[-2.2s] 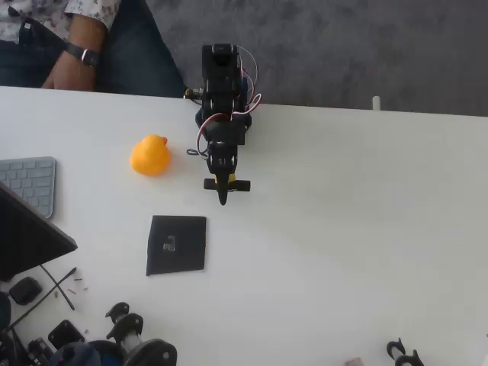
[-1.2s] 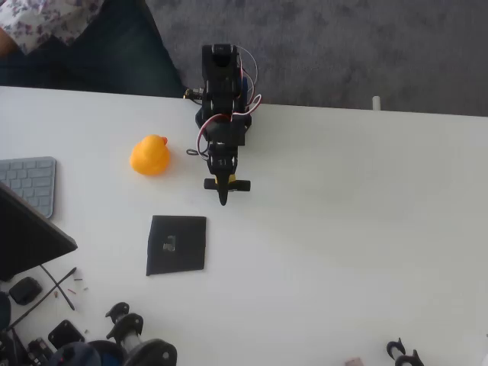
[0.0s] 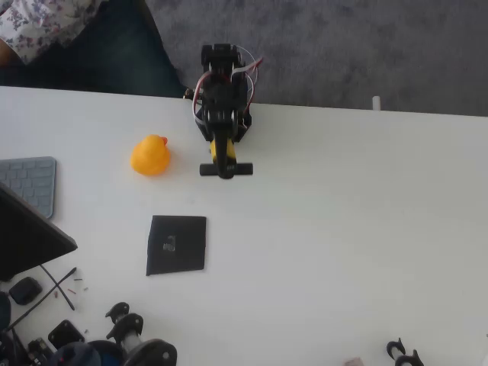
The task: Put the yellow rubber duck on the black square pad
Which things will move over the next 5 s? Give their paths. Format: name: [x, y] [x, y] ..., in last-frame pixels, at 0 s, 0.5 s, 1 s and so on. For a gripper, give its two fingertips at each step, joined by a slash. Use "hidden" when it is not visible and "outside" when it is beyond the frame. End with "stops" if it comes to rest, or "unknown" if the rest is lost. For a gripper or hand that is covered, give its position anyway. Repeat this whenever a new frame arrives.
black robot gripper: [223, 177]/[225, 177] [222, 167]/[224, 169] [189, 187]/[191, 185] [184, 167]/[187, 163] [189, 152]/[193, 148] [175, 140]/[180, 137] [166, 133]/[170, 130] [160, 133]/[164, 129] [149, 137]/[154, 127] [154, 145]/[160, 122] [152, 155]/[157, 123]

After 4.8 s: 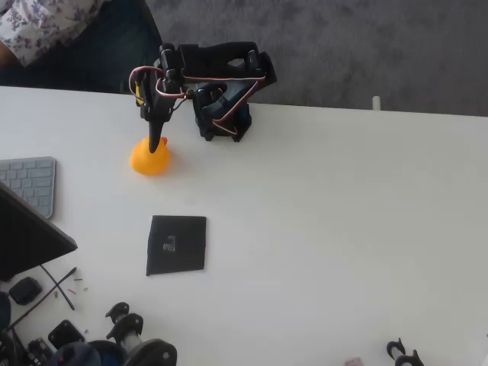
yellow rubber duck: [150, 156] [150, 156] [150, 156] [150, 156] [150, 156] [148, 149] [141, 145] [137, 161] [142, 178] [152, 192] [169, 210]
black robot gripper: [152, 153]/[157, 120] [153, 159]/[157, 126] [149, 162]/[153, 128] [154, 164]/[157, 130] [154, 162]/[159, 131] [151, 152]/[158, 131] [144, 147]/[152, 129] [141, 162]/[150, 142] [146, 177]/[155, 156] [156, 190]/[164, 168] [171, 208]/[177, 185]

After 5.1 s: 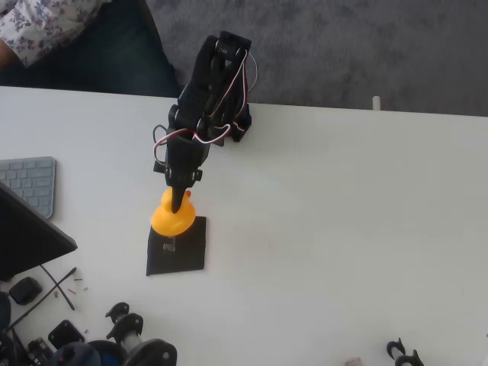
yellow rubber duck: [173, 213] [172, 220] [180, 234] [185, 242] [180, 241] [173, 238] [175, 240] [179, 242] stops
black robot gripper: [174, 212]/[180, 189] [171, 220]/[177, 197] [179, 234]/[184, 211] [184, 242]/[188, 219] [179, 241]/[183, 218] [171, 239]/[177, 216] [181, 241]/[185, 213] [206, 244]/[206, 205] [212, 234]/[212, 205] [209, 216]/[210, 199] [206, 205]/[207, 192]

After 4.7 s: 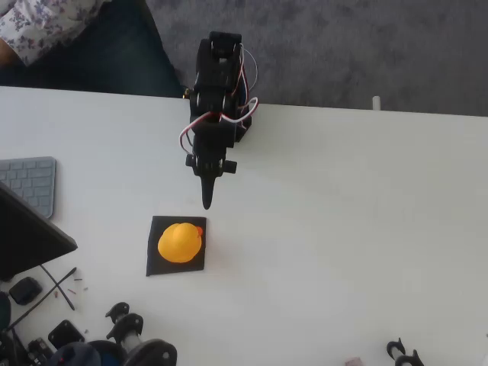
black robot gripper: [207, 209]/[208, 194] [205, 203]/[207, 191] [203, 197]/[206, 187] [202, 198]/[205, 187] [203, 199]/[206, 188] [204, 199]/[206, 189] [203, 200]/[206, 189] [201, 199]/[206, 188] [202, 196]/[206, 188] stops

